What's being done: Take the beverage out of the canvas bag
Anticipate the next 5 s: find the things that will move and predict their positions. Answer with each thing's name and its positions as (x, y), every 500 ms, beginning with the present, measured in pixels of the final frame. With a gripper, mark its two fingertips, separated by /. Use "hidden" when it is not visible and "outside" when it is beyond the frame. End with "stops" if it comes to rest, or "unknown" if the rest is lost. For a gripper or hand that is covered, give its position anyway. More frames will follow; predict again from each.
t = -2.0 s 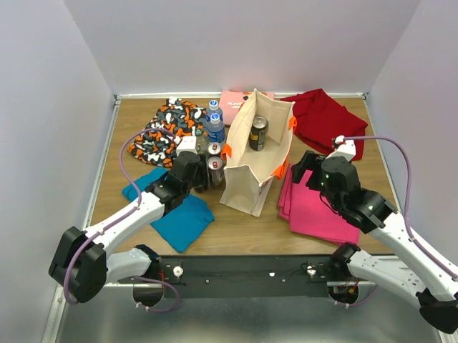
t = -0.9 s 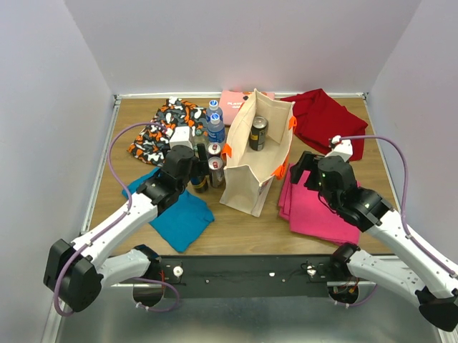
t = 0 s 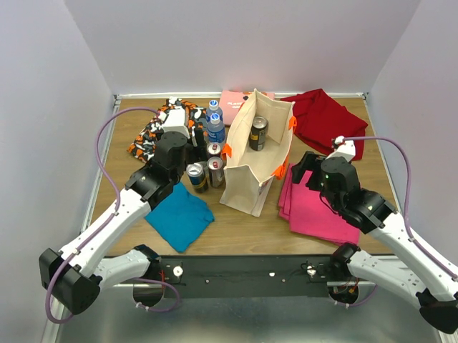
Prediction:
robot's left gripper: (182, 142)/(205, 142) (197, 122)/(221, 124) (254, 118)/(273, 130) (273, 130)/(289, 141) (265, 126)/(282, 136) (258, 128)/(276, 140) (251, 125)/(270, 135) (252, 121)/(271, 130) (253, 119)/(273, 129) (253, 118)/(272, 128) (249, 118)/(269, 127)
robot's right gripper: (294, 167)/(319, 172) (296, 167)/(321, 172) (299, 167)/(323, 172) (302, 168)/(326, 174) (300, 168)/(326, 174) (302, 168)/(327, 175) stops

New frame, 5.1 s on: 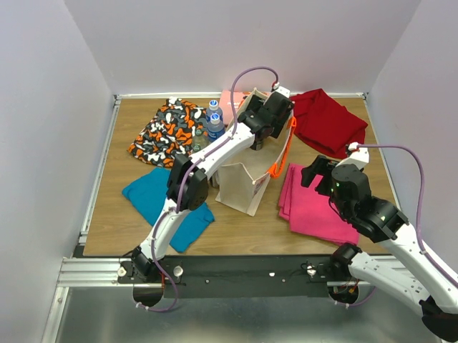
robot's left gripper: (249, 118)/(269, 127) (249, 121)/(268, 130) (251, 123)/(269, 130) (252, 123)/(268, 130) (252, 124)/(267, 130) (252, 125)/(266, 130) (255, 127)/(269, 133) (256, 126)/(270, 132) (255, 126)/(270, 132) (257, 123)/(272, 129) (258, 123)/(272, 130)

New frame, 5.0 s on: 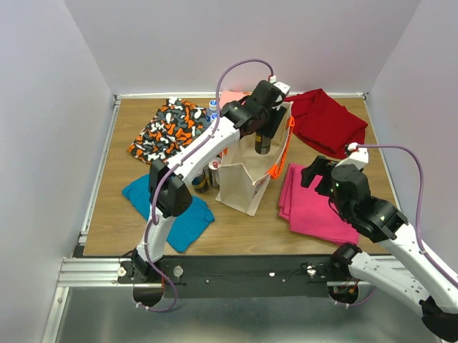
black and yellow can: (264, 137) (264, 134) (262, 131) (261, 127) (257, 121) (251, 124) (248, 120) (240, 127) (224, 137) (214, 159) (210, 174)
canvas bag with orange handles: (254, 152) (254, 152) (254, 152) (254, 152) (254, 152) (256, 152) (266, 152) stops
robot's left gripper: (258, 123)/(272, 130) (257, 119)/(272, 127) (255, 115)/(270, 124) (254, 109)/(270, 118) (248, 103)/(264, 112) (242, 104)/(259, 113) (236, 100)/(254, 109) (228, 106)/(246, 115) (212, 117)/(230, 127) (200, 138)/(218, 147) (202, 159)/(219, 167)
robot's right gripper: (304, 170)/(329, 176) (295, 167)/(319, 173) (281, 162)/(302, 167) (276, 160)/(295, 164) (273, 162)/(288, 164) (281, 160)/(282, 160) (292, 153)/(293, 153) (287, 148)/(313, 153) (288, 147)/(314, 151) (300, 142)/(325, 149) (306, 144)/(331, 153)

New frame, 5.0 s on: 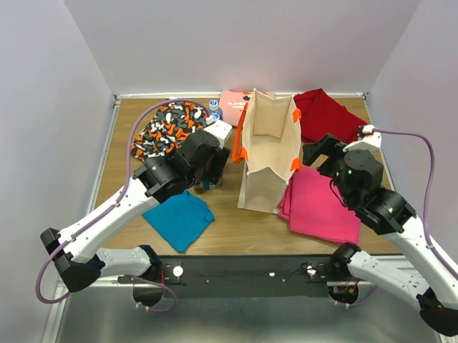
black and yellow can: (210, 174) (208, 174) (213, 179) (212, 184) stops
robot's left gripper: (203, 158)/(220, 167) (202, 157)/(220, 164) (206, 166)/(222, 173) (202, 174)/(219, 180) (205, 174)/(222, 179) (202, 179)/(217, 183) (203, 179)/(219, 183) (204, 179)/(220, 183) (203, 177)/(220, 182) (204, 172)/(223, 177) (202, 169)/(222, 174)
robot's right gripper: (306, 145)/(330, 153) (307, 145)/(331, 154) (307, 148)/(331, 158) (306, 149)/(331, 158) (305, 150)/(330, 159) (306, 151)/(330, 160) (307, 151)/(331, 161) stops

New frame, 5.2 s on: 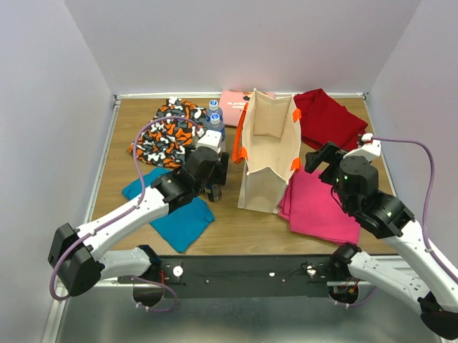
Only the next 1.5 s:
robot's left gripper: (201, 163)/(223, 168) (196, 143)/(221, 149) (193, 132)/(217, 137) (180, 124)/(204, 127)
robot's right gripper: (309, 153)/(333, 163) (309, 153)/(335, 161) (308, 145)/(336, 150) (330, 133)/(356, 141)

